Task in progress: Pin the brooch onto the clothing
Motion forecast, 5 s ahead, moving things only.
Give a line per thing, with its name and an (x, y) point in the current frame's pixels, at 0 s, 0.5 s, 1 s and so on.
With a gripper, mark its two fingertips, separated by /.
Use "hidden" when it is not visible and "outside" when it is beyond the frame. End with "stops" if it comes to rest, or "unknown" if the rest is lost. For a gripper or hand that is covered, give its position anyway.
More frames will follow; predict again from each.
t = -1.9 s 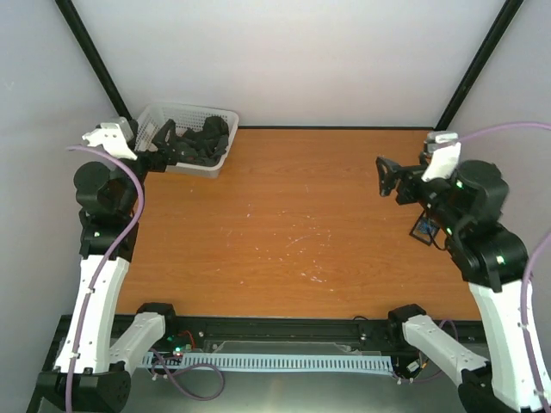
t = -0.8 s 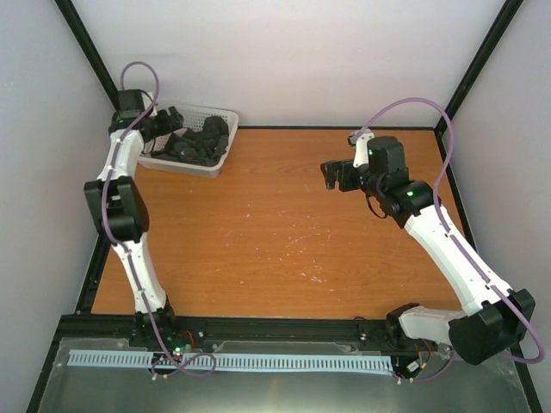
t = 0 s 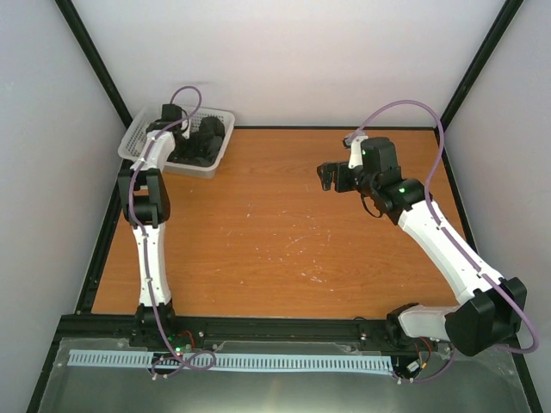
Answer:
dark pinstriped shirt: (189, 145) (174, 142) (165, 104) (208, 110) (209, 111) (205, 132) (212, 158) (213, 169) (222, 177) (271, 213) (281, 223)
white plastic basket: (177, 141) (162, 141) (156, 141) stops
robot's left gripper: (178, 156)/(200, 154) (167, 149)/(172, 148) (147, 76)/(152, 75) (159, 43)/(164, 48) (197, 74)/(198, 75) (154, 56)/(153, 55) (185, 94)/(185, 91) (192, 111)/(192, 108) (191, 119)/(191, 116) (184, 182)/(199, 163) (238, 156)/(259, 151)
robot's right gripper: (318, 169)/(350, 166) (318, 170)/(349, 167) (318, 168)/(349, 165) (317, 167)/(349, 165) (308, 168)/(337, 164) (286, 163)/(308, 150) (251, 189)/(271, 170) (216, 189)/(226, 177) (230, 181)/(230, 181) (322, 199)/(323, 199) (333, 212)/(334, 212)

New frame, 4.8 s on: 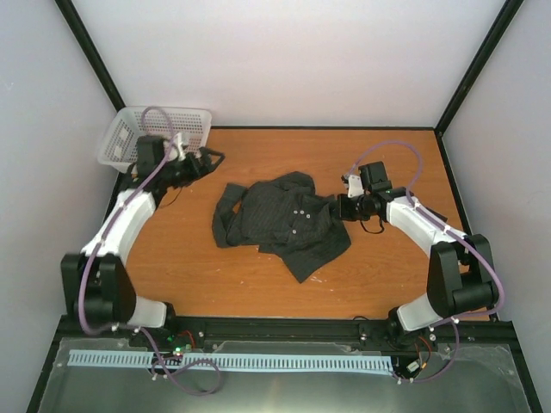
dark pinstriped shirt: (282, 221) (281, 227) (278, 234) (275, 170) (275, 150) (285, 218) (289, 235) (287, 223) (282, 219) (279, 224) (280, 226)
robot's left gripper: (207, 168)/(225, 157) (265, 181)/(288, 182) (256, 205)/(261, 206) (243, 138)/(244, 138) (186, 108)/(190, 111) (230, 190)/(257, 194) (259, 194)/(282, 199) (258, 205)/(264, 208) (249, 179)/(252, 181) (251, 215)/(265, 220) (263, 224)/(277, 236)
robot's right gripper: (331, 212)/(331, 212) (339, 226)/(340, 227) (337, 226)/(338, 227) (340, 139)/(341, 139) (369, 110)/(371, 109) (352, 205)/(353, 206) (355, 205)/(356, 205) (352, 203)/(354, 203) (352, 201)/(354, 201) (348, 236)/(350, 237) (349, 235)/(351, 236)

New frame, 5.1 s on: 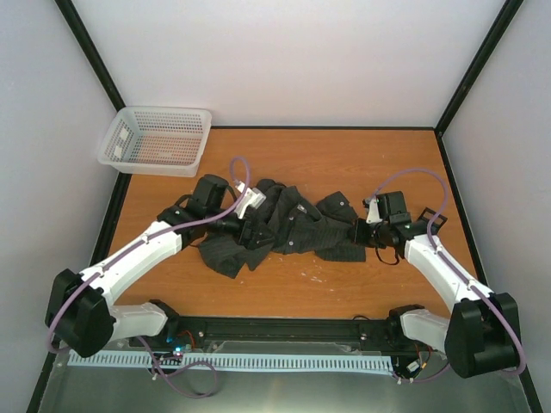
dark pinstriped shirt: (281, 226) (279, 227) (279, 227) (279, 227) (279, 227) (279, 225) (307, 180) (305, 196) (291, 219) (280, 201) (272, 195)
robot's left gripper: (265, 226)/(278, 238) (266, 199)/(285, 208) (259, 202)/(281, 210) (253, 205)/(275, 212) (262, 216)/(272, 219) (262, 218)/(262, 218) (238, 136)/(239, 136) (159, 144)/(159, 145) (229, 76)/(229, 77) (203, 116)/(233, 118) (213, 160)/(241, 162)
robot's right gripper: (349, 233)/(352, 234) (350, 233)/(353, 234) (350, 232)/(353, 233) (350, 233)/(353, 234) (350, 233)/(353, 234) (352, 232)/(353, 232) (391, 151)/(392, 151) (464, 160)/(465, 159) (402, 104)/(403, 104) (355, 130)/(384, 132) (287, 185)/(306, 186)

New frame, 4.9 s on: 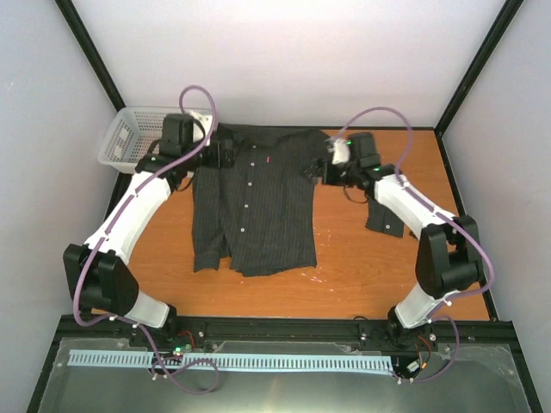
dark pinstriped shirt: (272, 195) (272, 195) (288, 208) (294, 213) (294, 213) (294, 213) (294, 213) (290, 215) (288, 215) stops
robot's left gripper: (210, 147)/(240, 149) (215, 187)/(241, 187) (210, 190)/(237, 189) (225, 238)/(250, 235) (227, 284)/(252, 281) (236, 283)/(253, 281) (241, 283)/(241, 283) (170, 228)/(171, 228) (155, 239)/(181, 217) (150, 193)/(178, 173) (127, 173)/(158, 155)
robot's right gripper: (300, 173)/(321, 174) (268, 228)/(286, 226) (298, 252)/(320, 251) (294, 233)/(319, 230) (292, 236)/(315, 232) (291, 236)/(313, 229) (292, 238)/(314, 229) (255, 259)/(269, 243) (245, 272)/(252, 260) (242, 279)/(249, 267) (204, 299)/(211, 284)

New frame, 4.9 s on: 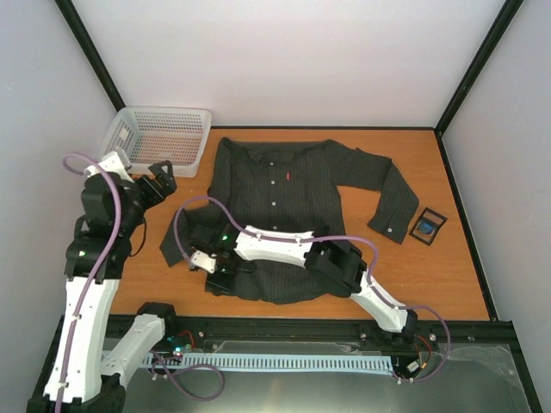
dark pinstriped shirt: (286, 217) (286, 217) (286, 217) (288, 226) (289, 231) (289, 231) (289, 229) (289, 225) stops
robot's left gripper: (139, 180)/(168, 163) (148, 181)/(177, 167) (230, 219)/(252, 212) (231, 254)/(254, 244) (244, 202)/(264, 192) (259, 177)/(277, 164) (267, 169)/(282, 155) (247, 114)/(256, 101) (257, 145)/(276, 139) (251, 182)/(273, 176) (221, 172)/(247, 169)
robot's right gripper: (216, 294)/(222, 281) (248, 252)/(265, 237) (294, 241)/(321, 233) (312, 259)/(341, 258) (309, 228)/(339, 228) (307, 231)/(334, 231) (305, 236)/(332, 237) (303, 232)/(330, 232) (306, 189)/(333, 192) (311, 164)/(336, 169) (335, 166)/(359, 174)

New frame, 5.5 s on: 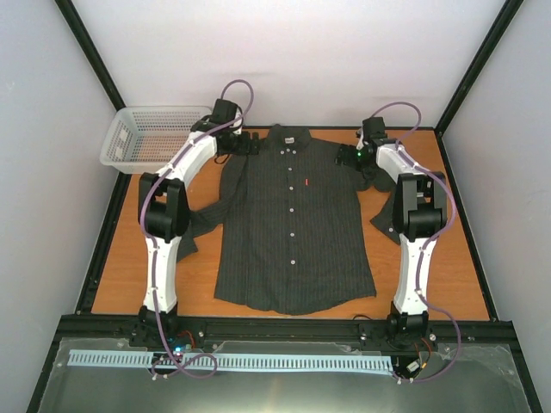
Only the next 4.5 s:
robot's left gripper: (234, 150)/(260, 148) (252, 160)/(276, 159) (241, 166)/(266, 165) (222, 153)/(248, 153) (257, 162)/(282, 163) (238, 165)/(263, 165) (230, 154)/(255, 154) (246, 177)/(270, 177) (237, 184)/(264, 184) (247, 157)/(272, 162)
robot's right gripper: (334, 161)/(359, 168) (319, 176)/(342, 185) (320, 182)/(343, 191) (320, 182)/(343, 190) (315, 189)/(338, 198) (315, 189)/(337, 198) (316, 189)/(339, 197) (311, 200)/(334, 208) (325, 204)/(352, 209) (382, 206)/(412, 219)

